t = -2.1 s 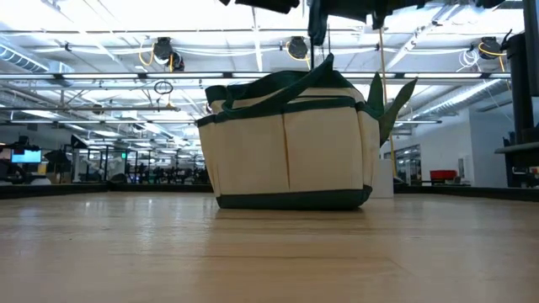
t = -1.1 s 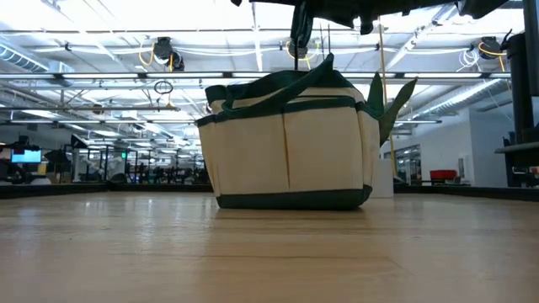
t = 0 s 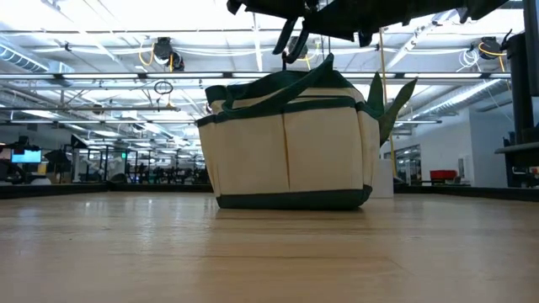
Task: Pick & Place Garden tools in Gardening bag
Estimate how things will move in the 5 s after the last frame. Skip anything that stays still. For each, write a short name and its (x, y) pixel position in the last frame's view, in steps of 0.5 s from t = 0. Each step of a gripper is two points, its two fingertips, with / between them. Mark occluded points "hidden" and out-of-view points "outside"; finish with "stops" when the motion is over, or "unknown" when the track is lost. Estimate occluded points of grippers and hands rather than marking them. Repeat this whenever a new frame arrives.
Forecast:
cream and green gardening bag: (289, 140) (289, 140) (289, 140) (289, 140) (289, 140) (289, 140) (283, 140) (277, 140) stops
dark pruning shears: (296, 20) (297, 24) (297, 25) (284, 41) (278, 54) (281, 68) hidden hidden hidden hidden hidden
robot's left gripper: (296, 16)/(300, 14) (293, 21)/(298, 18) (296, 21)/(298, 19) (280, 44)/(282, 42) (265, 62)/(265, 60) (267, 87)/(267, 87) (263, 124)/(262, 125) (271, 133)/(270, 135) (278, 128)/(277, 132) (280, 126)/(280, 129) (278, 111)/(278, 114)
robot's right gripper: (304, 21)/(306, 24) (307, 20)/(308, 23) (308, 22)/(309, 27) (315, 40)/(316, 49) (323, 33)/(322, 44) (336, 28)/(332, 39) (337, 32)/(333, 43) (338, 33)/(333, 43) (338, 32)/(334, 43) (342, 43)/(338, 54) (355, 75)/(351, 84)

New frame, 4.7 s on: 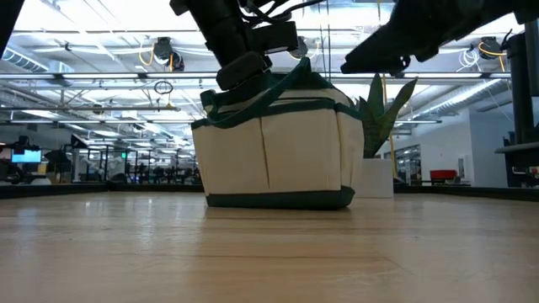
robot's left gripper: (280, 125)/(280, 128) (277, 88)/(278, 89) (269, 66)/(273, 66) (256, 86)/(262, 87) (247, 103)/(252, 103) (252, 105)/(256, 104) (250, 123)/(254, 124) (249, 127)/(253, 128) (250, 144)/(253, 145) (253, 142)/(256, 142) (261, 89)/(263, 89)
robot's right gripper: (347, 57)/(343, 67) (354, 74)/(350, 82) (350, 65)/(346, 75) (350, 65)/(346, 75) (350, 65)/(346, 75) (350, 65)/(346, 75) (350, 65)/(346, 75) (350, 65)/(346, 75) (350, 65)/(346, 75) (350, 65)/(346, 75) (342, 43)/(337, 54)

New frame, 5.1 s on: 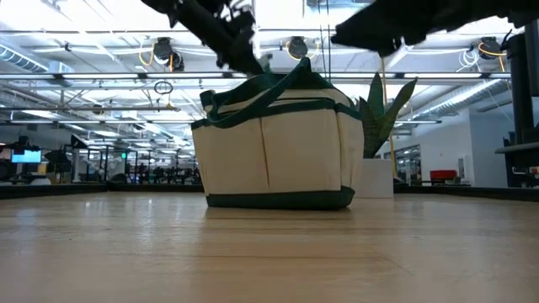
green spray bottle: (270, 94) (275, 77) (279, 61) (287, 49) (298, 49) (306, 49) (308, 48) (310, 52) (313, 61) (315, 58) (316, 52)
robot's left gripper: (261, 77)/(263, 77) (267, 45)/(268, 44) (275, 30)/(275, 28) (278, 16)/(277, 14) (284, 16)/(284, 14) (297, 20)/(296, 18) (297, 19)/(297, 16) (297, 20)/(297, 16) (287, 36)/(287, 32) (269, 53)/(269, 48) (239, 72)/(239, 68)
robot's right gripper: (337, 28)/(333, 39) outside (308, 18)/(311, 23) (304, 13)/(306, 23) (305, 6)/(304, 18) (305, 8)/(304, 16) (304, 12)/(304, 14) (304, 17)/(304, 19) (304, 31)/(304, 33) (304, 33)/(304, 36) (304, 19)/(304, 22)

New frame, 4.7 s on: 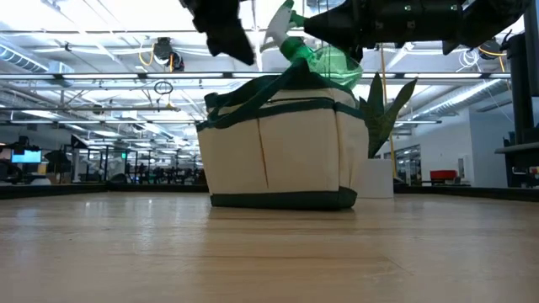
cream and green gardening bag: (283, 141) (283, 141) (283, 141) (283, 141) (283, 141) (288, 140) (308, 140) (316, 141) (315, 141) (316, 140) (320, 138)
green spray bottle: (316, 55) (316, 50) (313, 45) (309, 58) (299, 72) (298, 88) (304, 106) (308, 114) hidden hidden hidden
robot's left gripper: (253, 64)/(253, 59) (231, 71)/(230, 69) (215, 40)/(216, 38) (211, 35)/(212, 35) stops
robot's right gripper: (304, 22)/(304, 24) (305, 22)/(305, 26) (299, 12)/(300, 15) (288, 38)/(288, 41) (282, 38)/(283, 41) (276, 60)/(277, 63) (287, 80)/(287, 83) (290, 92)/(291, 94) (283, 104)/(283, 106) (287, 101)/(287, 104) (289, 86)/(288, 90)

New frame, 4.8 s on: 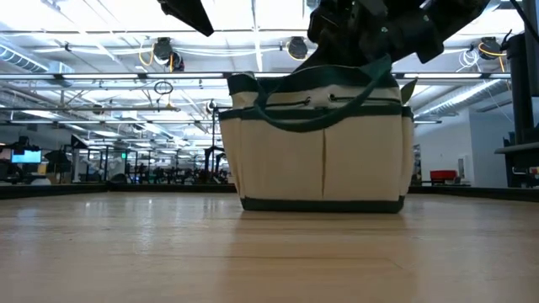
cream and green gardening bag: (317, 139) (325, 136) (329, 136) (330, 136) (332, 136) (339, 137) (345, 139) (342, 139) (333, 140) stops
robot's left gripper: (211, 35)/(213, 34) (246, 21)/(246, 18) (286, 64)/(286, 59) (289, 86)/(289, 82) (291, 105)/(292, 102) stops
robot's right gripper: (283, 86)/(283, 89) (289, 87)/(289, 90) (294, 86)/(293, 90) (293, 92)/(292, 95) (294, 94)/(293, 97) (298, 101)/(297, 105) (310, 119)/(310, 123) (303, 107)/(301, 114) (294, 115)/(295, 124) (307, 137)/(307, 139) (308, 112)/(309, 120)

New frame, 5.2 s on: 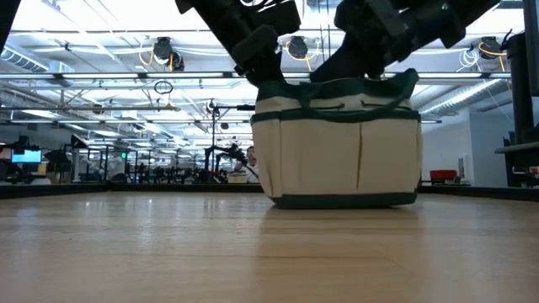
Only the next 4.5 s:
robot's left gripper: (293, 104)/(293, 104) (295, 103)/(295, 103) (301, 98)/(301, 98) (301, 98)/(301, 98) (300, 99)/(301, 99) (302, 98)/(302, 98) (300, 99)/(300, 99) (281, 107)/(283, 110) (261, 56)/(263, 53) (216, 53)/(213, 47)
robot's right gripper: (310, 81)/(309, 89) (309, 95)/(308, 95) (299, 115)/(299, 115) (305, 136)/(305, 136) (311, 134)/(311, 134) (316, 137)/(316, 137) (313, 95)/(312, 96) (318, 88)/(313, 94) stops

